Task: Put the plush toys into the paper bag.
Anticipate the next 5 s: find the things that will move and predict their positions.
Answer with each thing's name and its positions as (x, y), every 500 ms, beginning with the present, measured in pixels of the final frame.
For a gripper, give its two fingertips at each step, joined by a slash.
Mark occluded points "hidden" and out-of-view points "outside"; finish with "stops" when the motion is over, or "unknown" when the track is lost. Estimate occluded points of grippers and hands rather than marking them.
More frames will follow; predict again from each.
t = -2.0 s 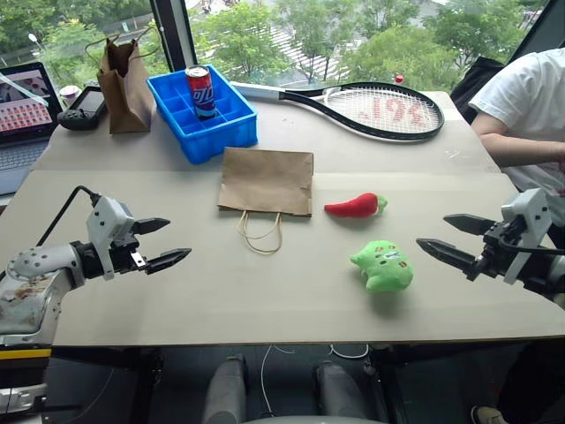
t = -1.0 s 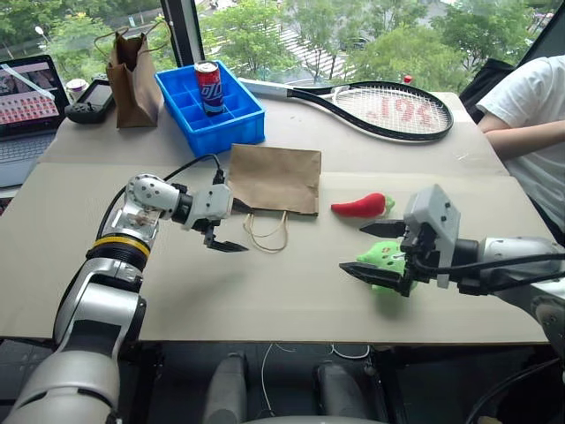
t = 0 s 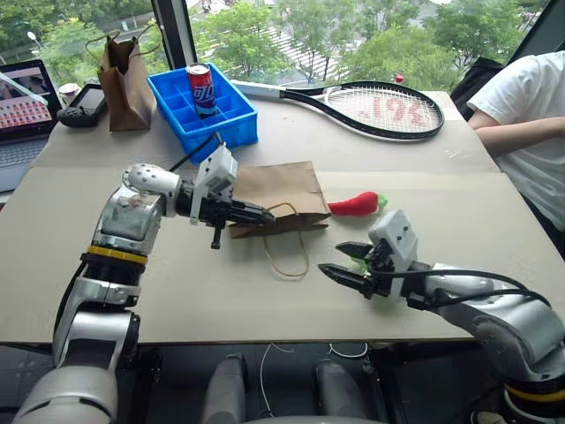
brown paper bag: (278, 201) (280, 204) (283, 204) (267, 193) (264, 194) (264, 196) (268, 195) (273, 194) (273, 194) (270, 196) (269, 198)
green plush toy: (384, 266) (384, 266) (384, 266) (384, 266) (384, 266) (384, 266) (384, 266) (384, 266) (383, 270) (343, 224) (275, 210)
left gripper: (274, 216)/(275, 220) (280, 211)/(280, 215) (284, 179)/(284, 183) (268, 110)/(268, 113) (260, 130)/(260, 134) (252, 159)/(251, 163) (257, 162)/(256, 165) (262, 163)/(261, 167) (267, 163)/(267, 167) (279, 155)/(279, 159) (297, 152)/(297, 156)
right gripper: (335, 246)/(318, 266) (300, 232)/(295, 236) (292, 227)/(287, 231) (289, 228)/(284, 231) (294, 218)/(287, 226) (300, 207)/(290, 219) (393, 179)/(370, 205) (396, 202)/(375, 225) (382, 267)/(376, 271) (341, 220)/(337, 224) (278, 203)/(273, 208)

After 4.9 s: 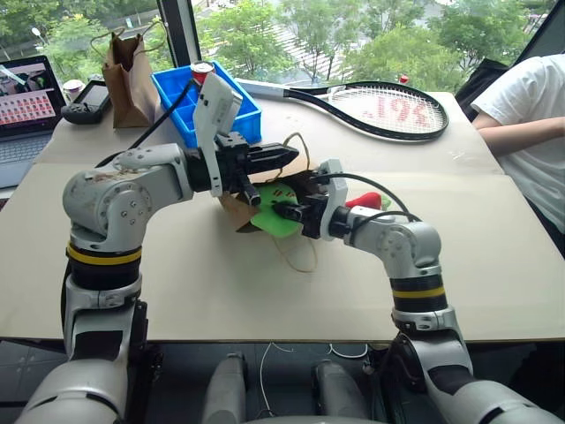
brown paper bag: (269, 197) (267, 200) (266, 203) (268, 203) (267, 203) (267, 203) (264, 204) (252, 208) (251, 210) (254, 209) (253, 206)
green plush toy: (275, 209) (275, 211) (275, 213) (275, 213) (275, 213) (278, 212) (278, 211) (267, 210) (265, 214) (268, 213) (268, 210)
red chili pepper plush toy: (358, 206) (358, 206) (358, 206) (358, 206) (355, 203) (335, 210) (301, 198) (280, 196) (277, 200) (281, 198) (279, 194)
left gripper: (298, 151)/(298, 155) (291, 156)/(291, 159) (284, 161)/(284, 164) (283, 166)/(283, 170) (280, 163)/(280, 166) (291, 154)/(291, 157) (299, 151)/(299, 154) (300, 149)/(300, 153) (290, 152)/(290, 155) (289, 153)/(289, 156) (283, 151)/(283, 155)
right gripper: (276, 204)/(273, 208) (286, 199)/(272, 208) (295, 194)/(271, 208) (368, 191)/(339, 204) (354, 200)/(347, 205) (337, 207)/(331, 211) (303, 195)/(298, 199) (277, 193)/(271, 198) (300, 192)/(275, 204) (326, 254)/(322, 258) (326, 233)/(323, 236)

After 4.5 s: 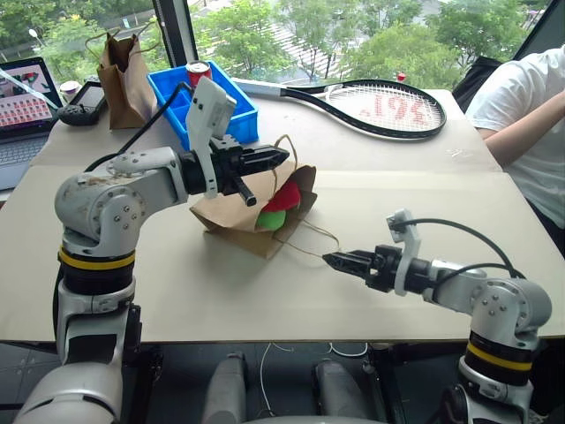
brown paper bag: (254, 209) (253, 206) (252, 203) (261, 178) (291, 190) (310, 207) (316, 204) (321, 203) stops
green plush toy: (268, 213) (268, 210) (268, 207) (275, 184) (306, 196) (325, 216) (327, 216) (328, 216) (325, 213) hidden hidden
red chili pepper plush toy: (281, 198) (279, 194) (278, 190) (274, 165) (299, 173) (319, 191) (321, 193) (323, 192) (323, 190) (326, 188) (327, 185)
left gripper: (289, 153)/(289, 156) (283, 151)/(283, 155) (278, 149)/(278, 153) (247, 107)/(246, 110) (241, 114)/(241, 118) (251, 140)/(255, 151) (237, 150)/(251, 178) (252, 182)/(270, 220) (288, 200)/(308, 239) (298, 207)/(309, 229) (294, 204)/(294, 209)
right gripper: (326, 254)/(322, 258) (326, 233)/(323, 236) (326, 211)/(324, 214) (315, 135)/(312, 138) (310, 123)/(308, 126) (336, 160)/(331, 166) (382, 196)/(371, 206) (390, 214)/(377, 225) (344, 216)/(338, 221) (331, 218)/(326, 221) (353, 232)/(348, 235)

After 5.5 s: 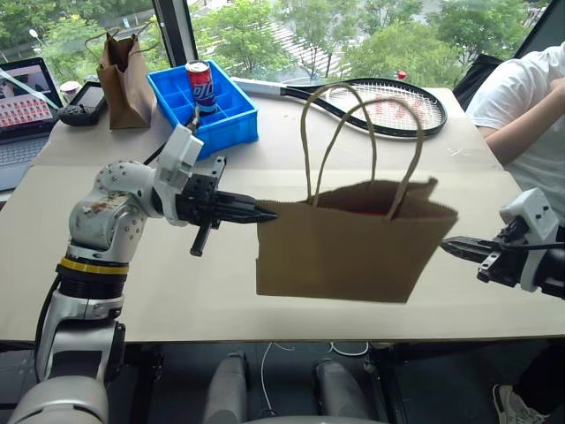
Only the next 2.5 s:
brown paper bag: (347, 242) (324, 269) (315, 256) (312, 257) stops
red chili pepper plush toy: (365, 223) (339, 254) (325, 241) (321, 242) (314, 243) (313, 243)
left gripper: (275, 213)/(278, 216) (266, 228)/(269, 231) (261, 233)/(263, 237) (256, 236)/(259, 240) (213, 217)/(218, 250) (175, 232)/(196, 262)
right gripper: (443, 240)/(440, 244) (437, 237)/(432, 241) (428, 235)/(424, 239) (424, 237)/(421, 241) (424, 241)/(421, 244) (428, 253)/(411, 271)

